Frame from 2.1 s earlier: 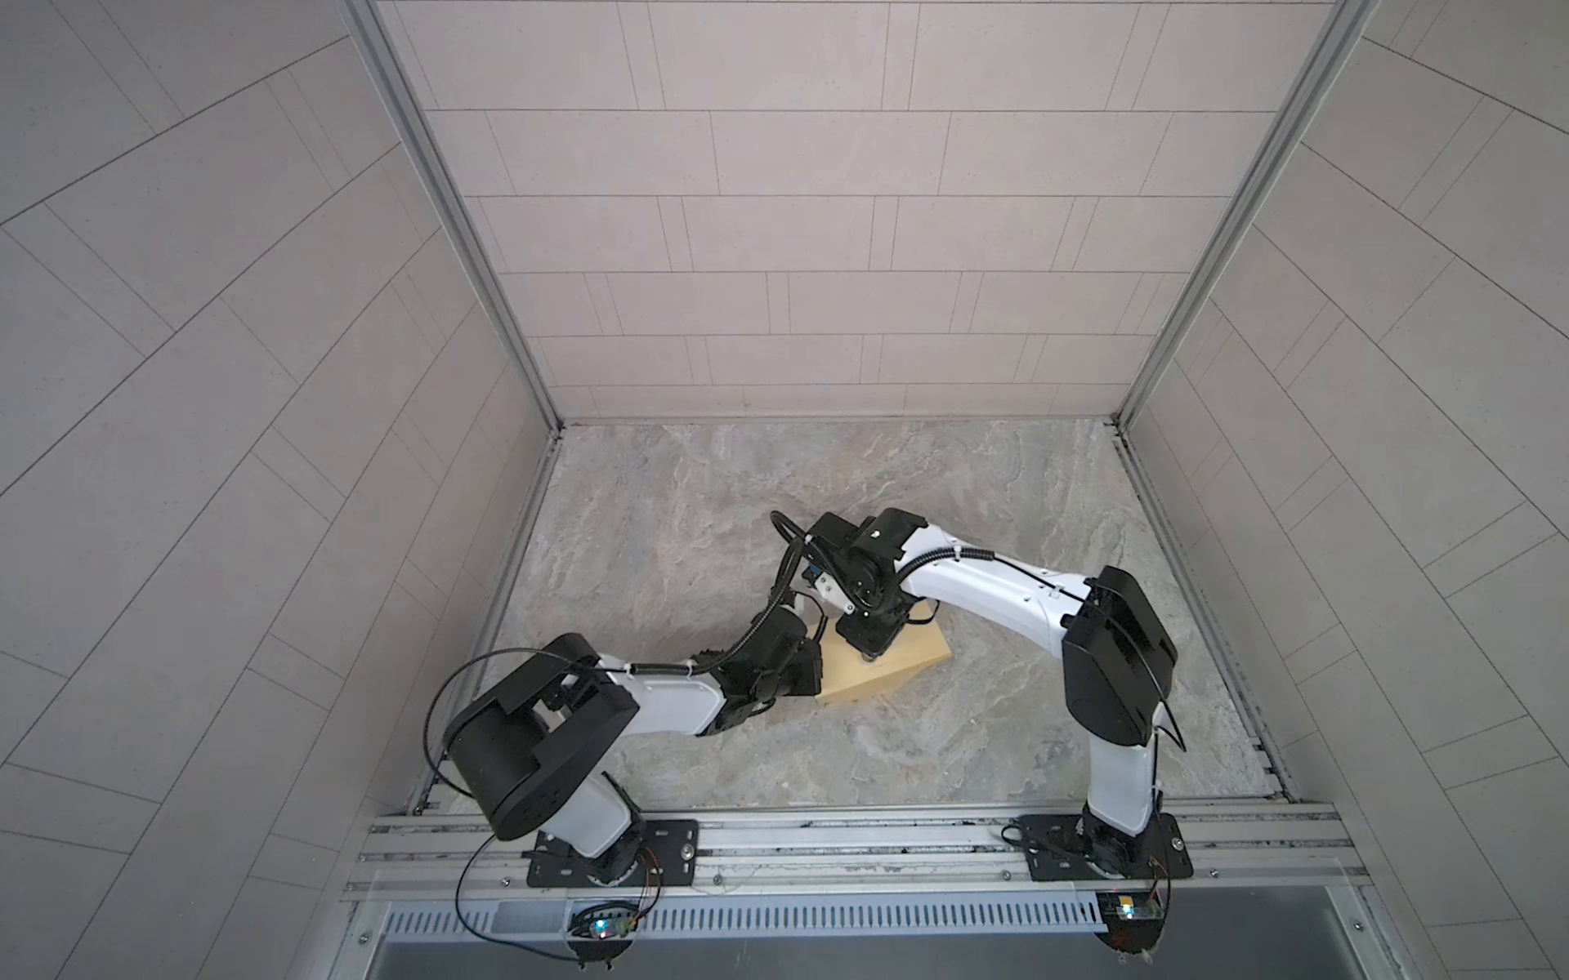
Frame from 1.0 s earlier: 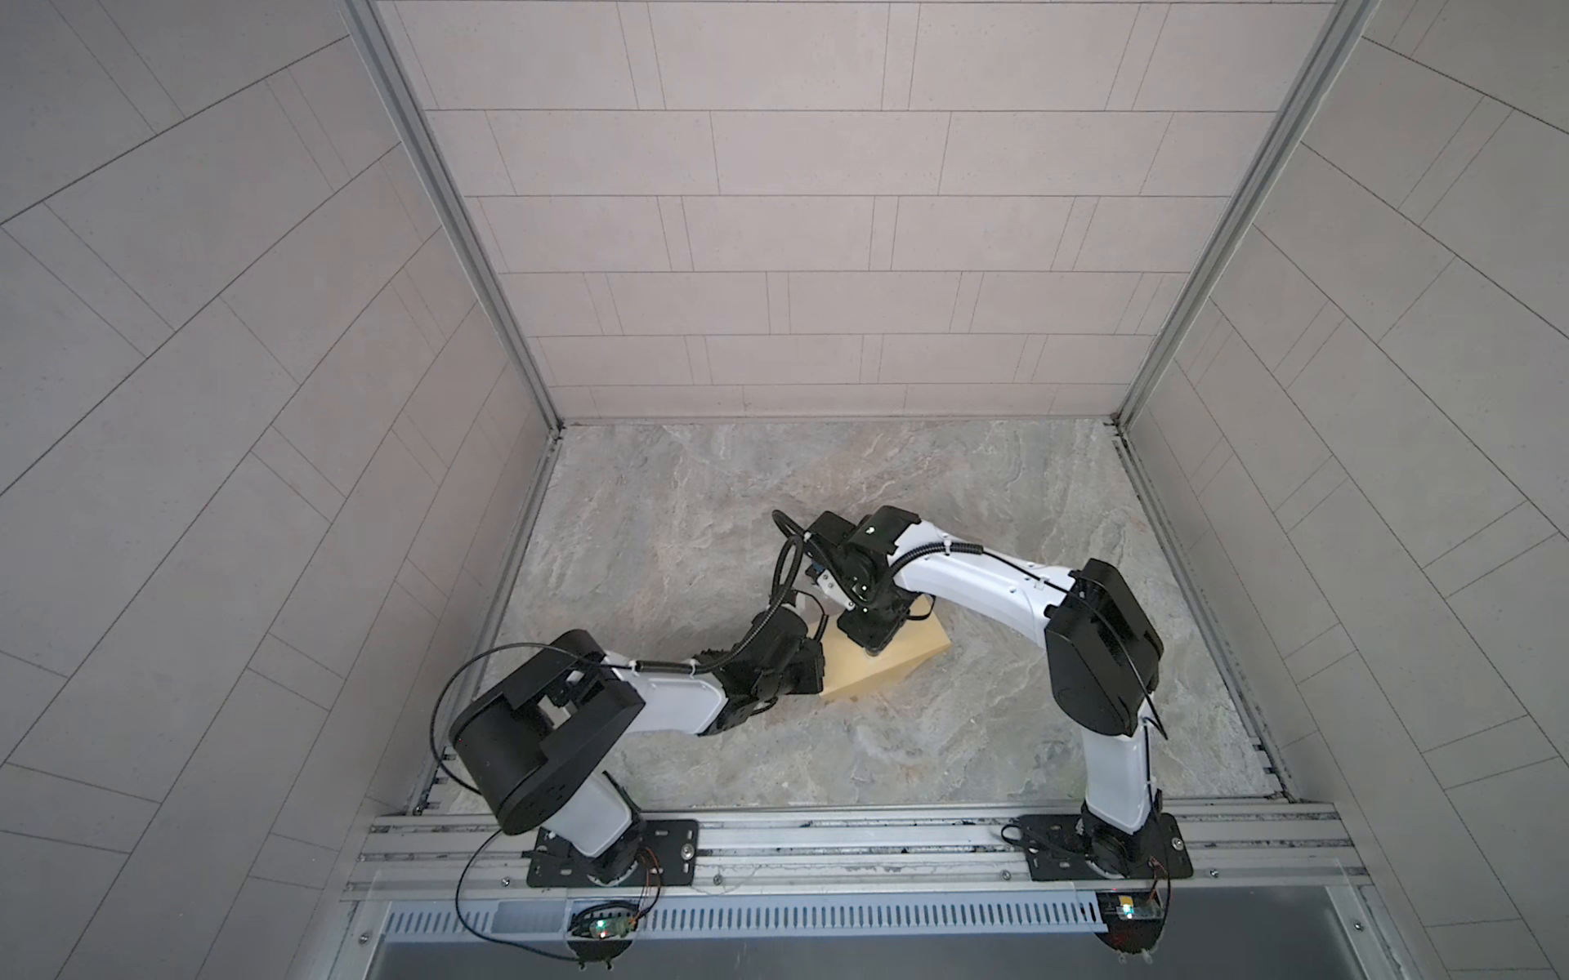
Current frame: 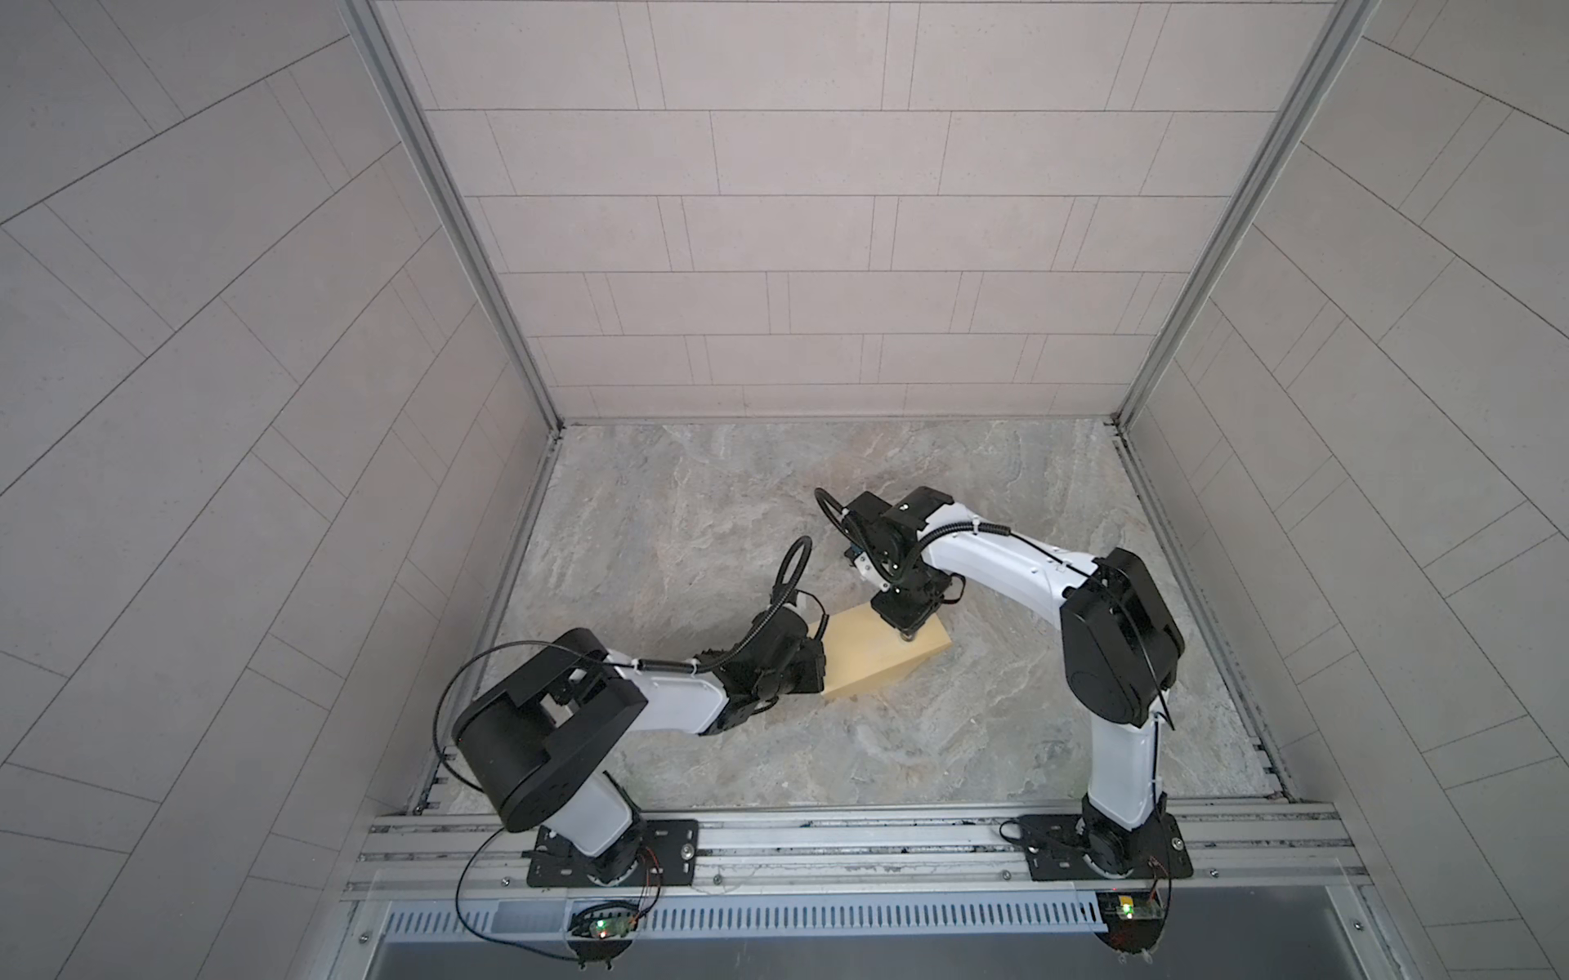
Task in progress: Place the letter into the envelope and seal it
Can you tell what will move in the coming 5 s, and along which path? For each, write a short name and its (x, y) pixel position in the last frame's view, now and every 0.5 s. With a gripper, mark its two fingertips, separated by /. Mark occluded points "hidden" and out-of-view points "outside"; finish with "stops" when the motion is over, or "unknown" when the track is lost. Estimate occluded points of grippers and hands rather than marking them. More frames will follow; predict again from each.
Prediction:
blue and white glue stick: (907, 632) (906, 612) (905, 591) (905, 571) (891, 560) (877, 550) (863, 539) (852, 541) stops
left gripper: (821, 681)/(816, 686) (825, 659)/(817, 677) (829, 637)/(818, 668) (833, 615)/(819, 659) (833, 587)/(829, 622) (833, 559)/(840, 586) (833, 532)/(851, 549) stops
right gripper: (900, 632)/(917, 627) (900, 613)/(915, 607) (901, 595)/(914, 586) (902, 576)/(912, 566) (890, 568)/(901, 559) (878, 561)/(889, 551) (865, 554)/(878, 544) (857, 557)/(869, 547) (850, 557)/(862, 547) (846, 558)/(860, 546) (846, 561)/(870, 539)

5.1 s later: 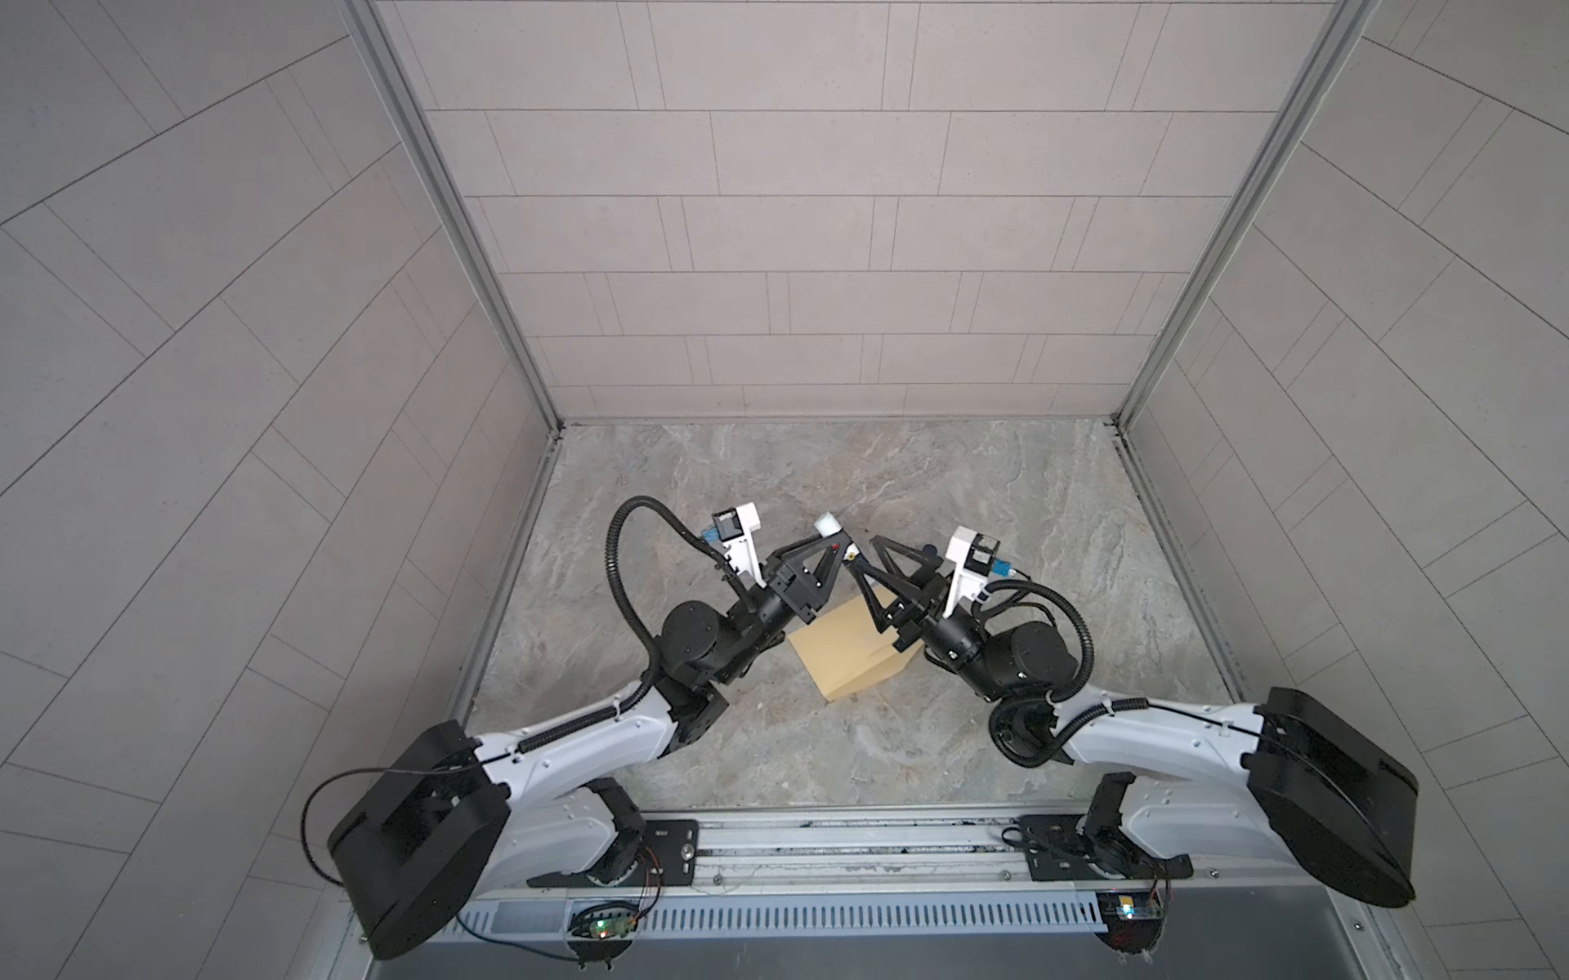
blue and white glue stick: (843, 544) (825, 579) (821, 590) (821, 593) (821, 593) (820, 594) (815, 595) (804, 597) (800, 608) stops
left gripper: (836, 534)/(848, 541) (822, 565)/(834, 574) (820, 578)/(832, 588) (821, 583)/(833, 593) (821, 583)/(833, 593) (820, 584)/(833, 594) (815, 584)/(827, 594) (804, 585)/(816, 595) (798, 595)/(812, 605) stops
right gripper: (846, 561)/(873, 537) (891, 575)/(928, 553) (901, 602)/(928, 616) (901, 628)/(915, 664) (897, 643)/(908, 671) (895, 653)/(905, 674) (898, 650)/(903, 666) (893, 637)/(900, 650) (887, 631)/(894, 643) stops

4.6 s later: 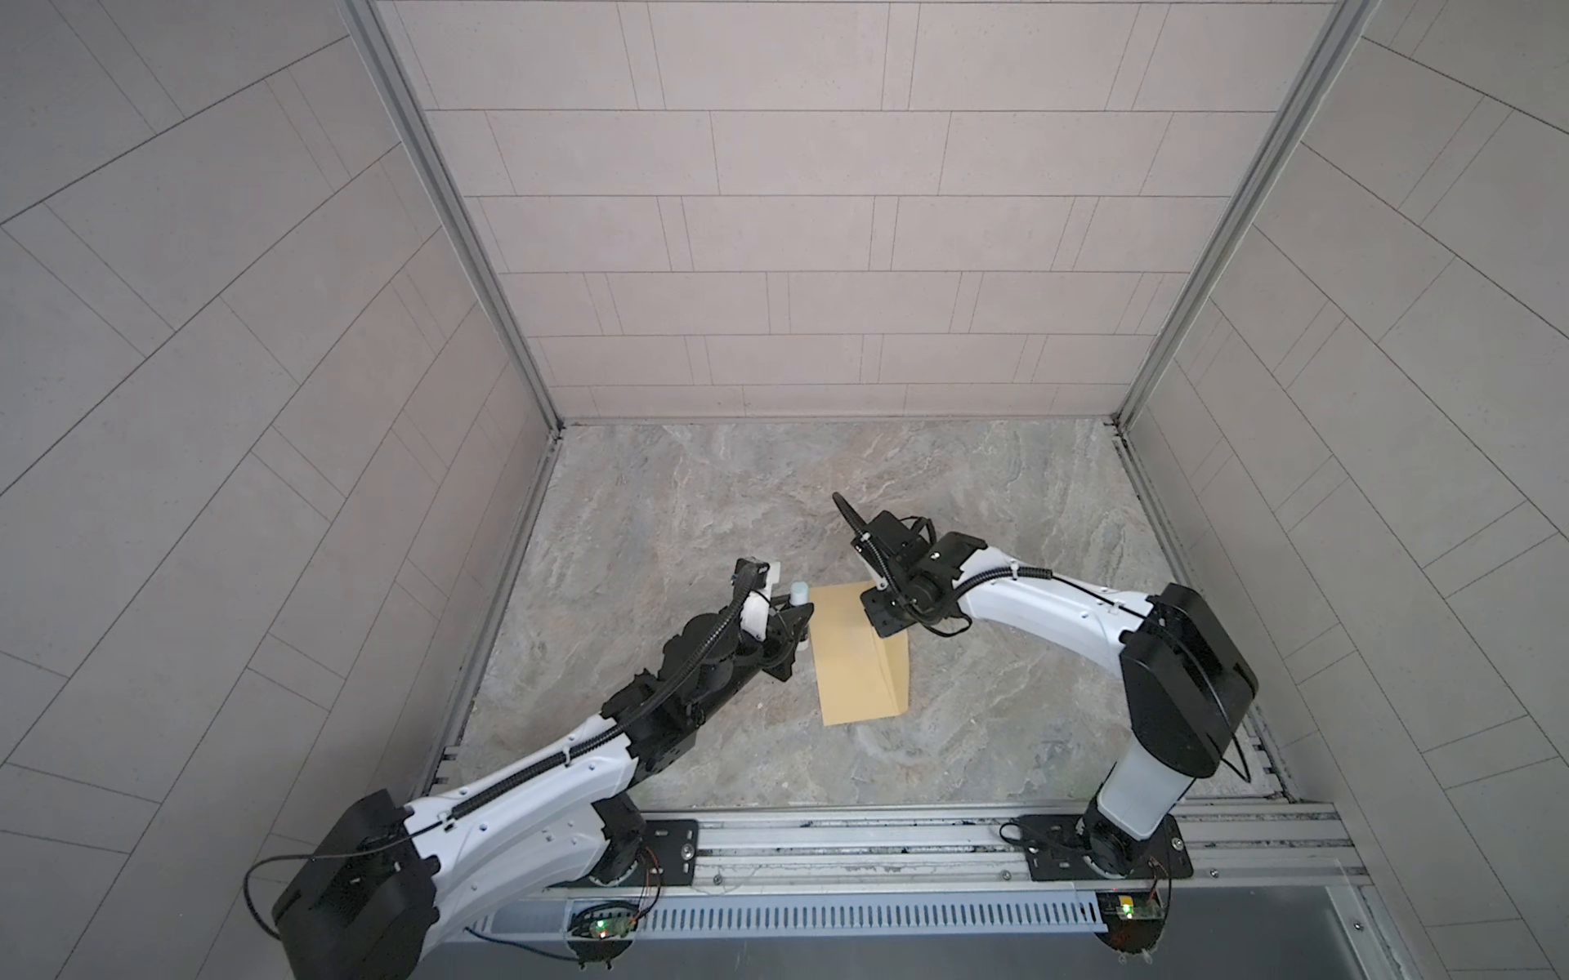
right gripper: (875, 625)/(883, 637) (891, 623)/(897, 635) (906, 621)/(912, 632) (922, 620)/(927, 630) (897, 620)/(902, 628) (875, 625)/(880, 632) (856, 637)/(860, 644) stops

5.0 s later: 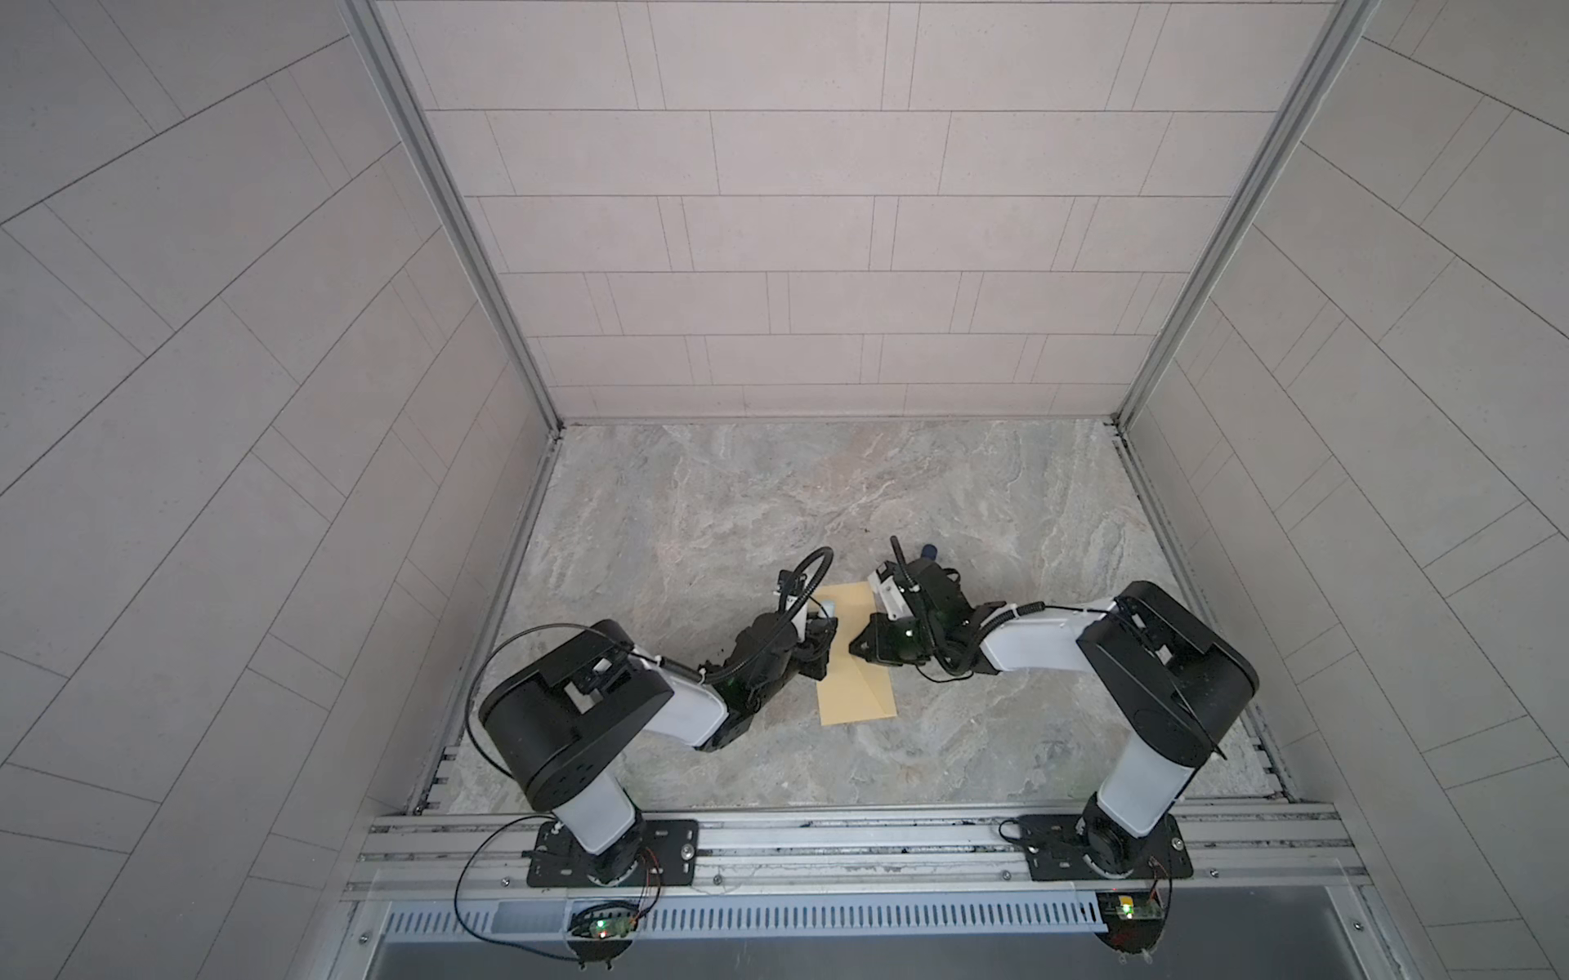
right gripper: (848, 644)/(853, 652) (851, 652)/(856, 659) (856, 659)/(860, 666) (863, 671)/(868, 679) (868, 676)/(873, 684) (857, 638)/(862, 648) (849, 636)/(854, 645) (845, 638)/(850, 647) (845, 627)/(850, 637) (851, 610)/(856, 617) (853, 605)/(858, 612)

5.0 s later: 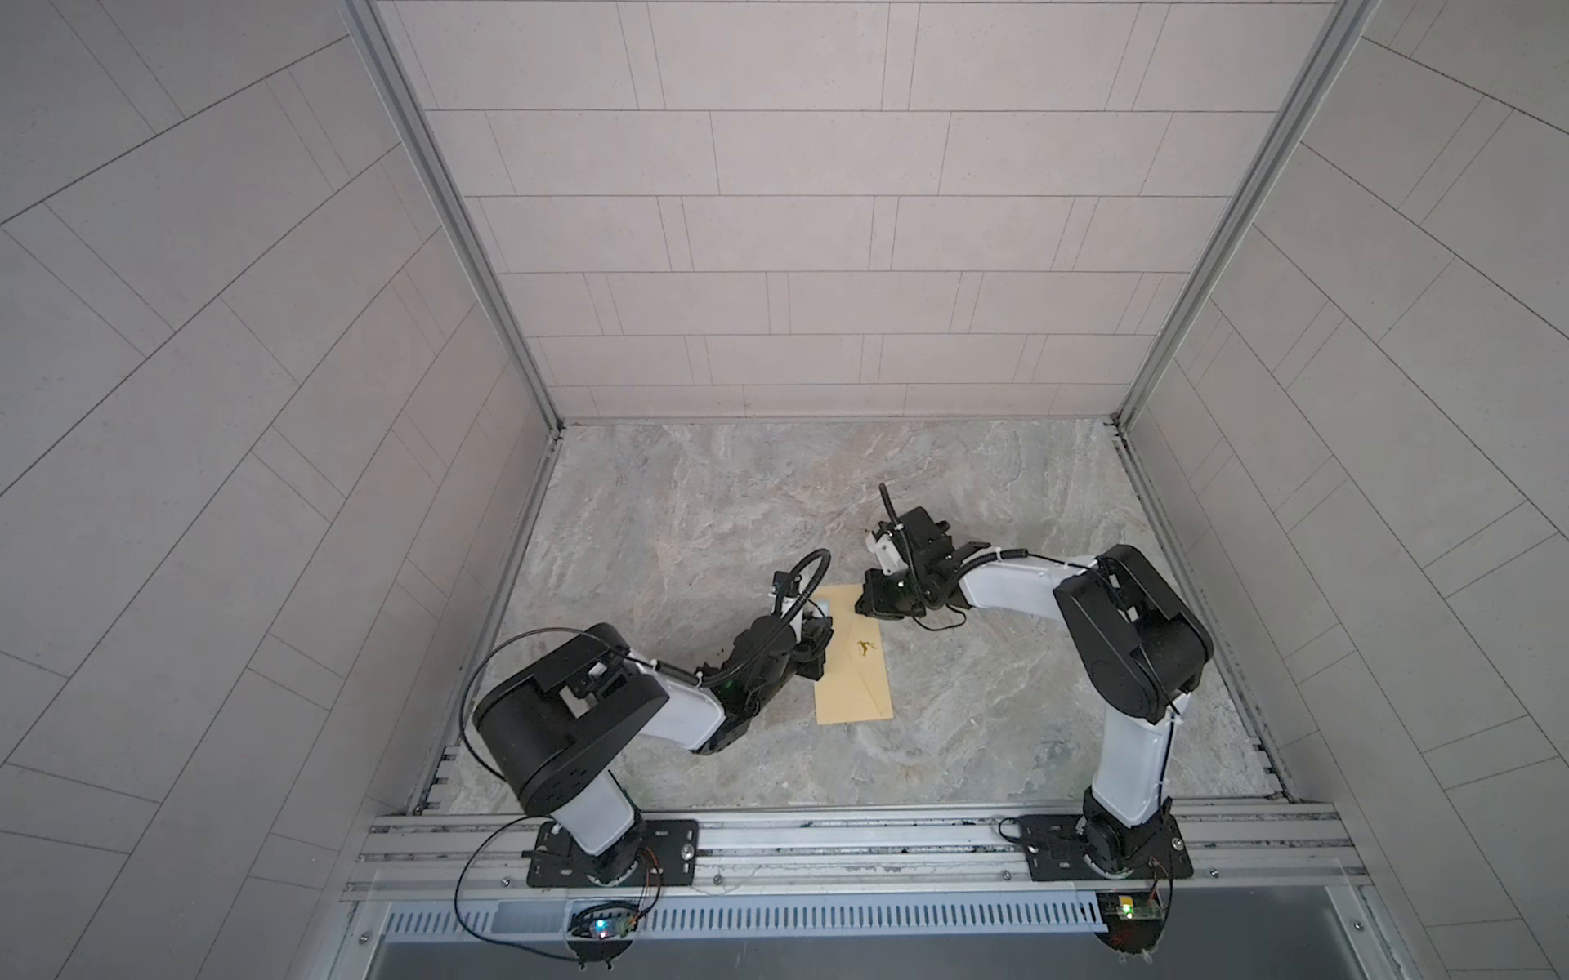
blue and white glue stick: (824, 625) (819, 620) (822, 597) (824, 576) (826, 566) (824, 560) (822, 559) stops
left gripper: (814, 615)/(833, 625) (809, 610)/(829, 617) (816, 584)/(831, 592) (820, 561)/(833, 568) (815, 547)/(829, 554) (812, 542)/(827, 549) stops
right gripper: (853, 605)/(858, 612) (856, 595)/(860, 603) (872, 586)/(884, 581) (879, 582)/(895, 566) (847, 601)/(860, 578) (833, 595)/(843, 581) (829, 593)/(839, 581) (825, 593)/(836, 579) (818, 589)/(834, 574) (809, 584)/(828, 569) (803, 597)/(836, 582)

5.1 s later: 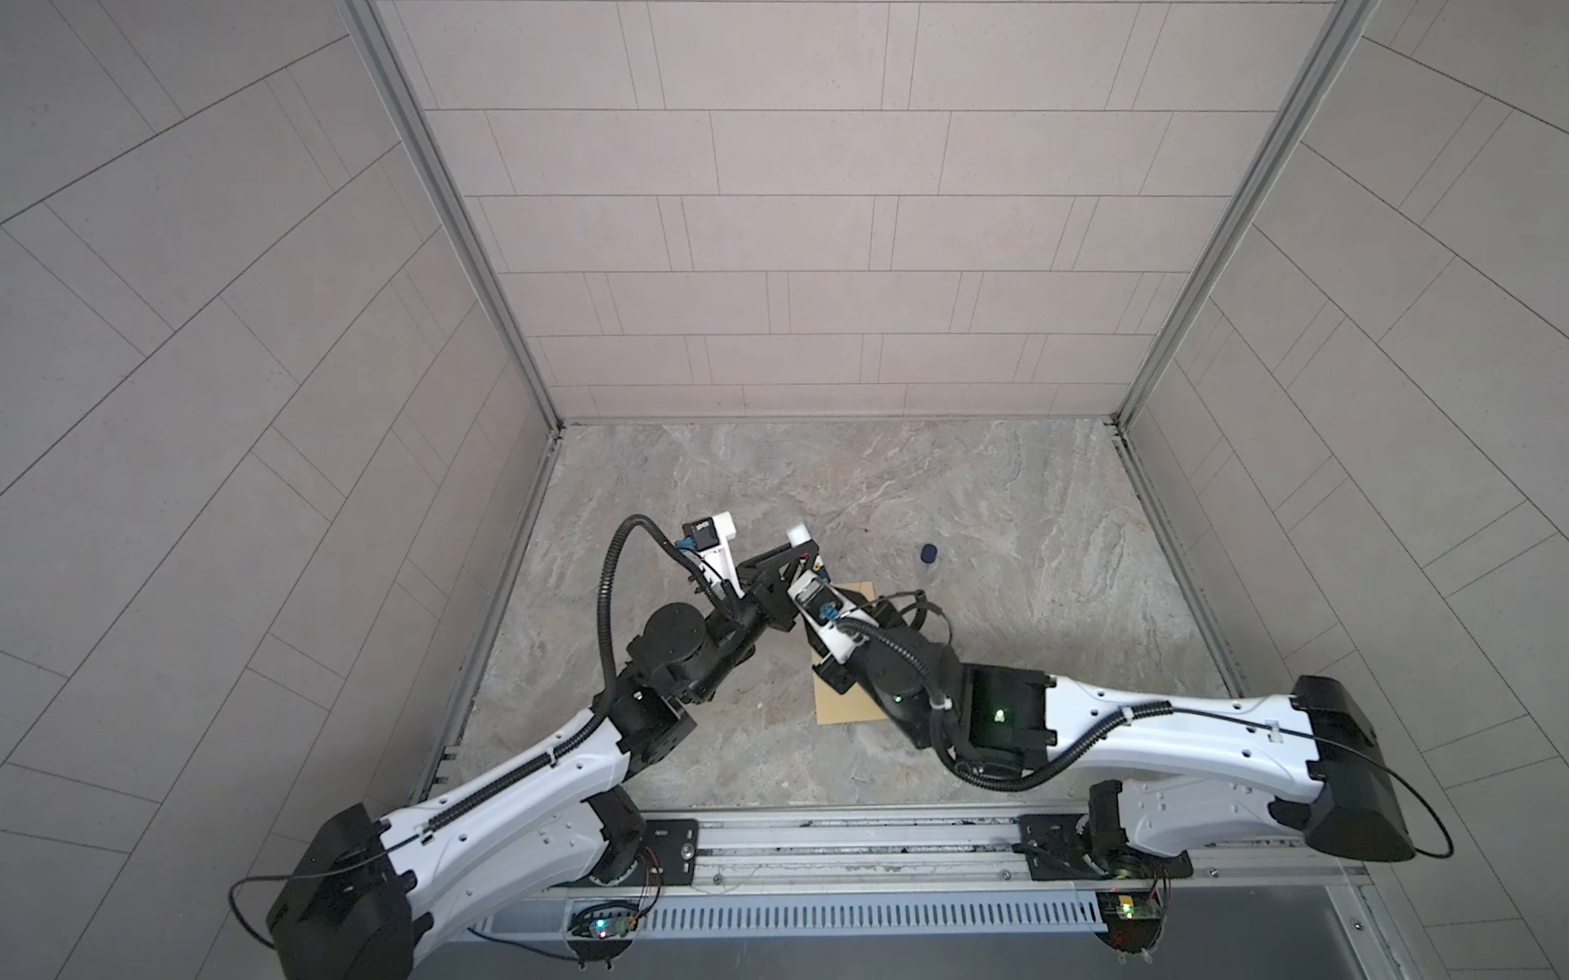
right gripper: (802, 600)/(838, 586) (830, 594)/(856, 564) (823, 604)/(835, 576) (821, 603)/(831, 582) (821, 601)/(834, 583) (819, 600)/(836, 582) (818, 589)/(836, 576) (818, 587)/(839, 568) (829, 605)/(856, 568) stops

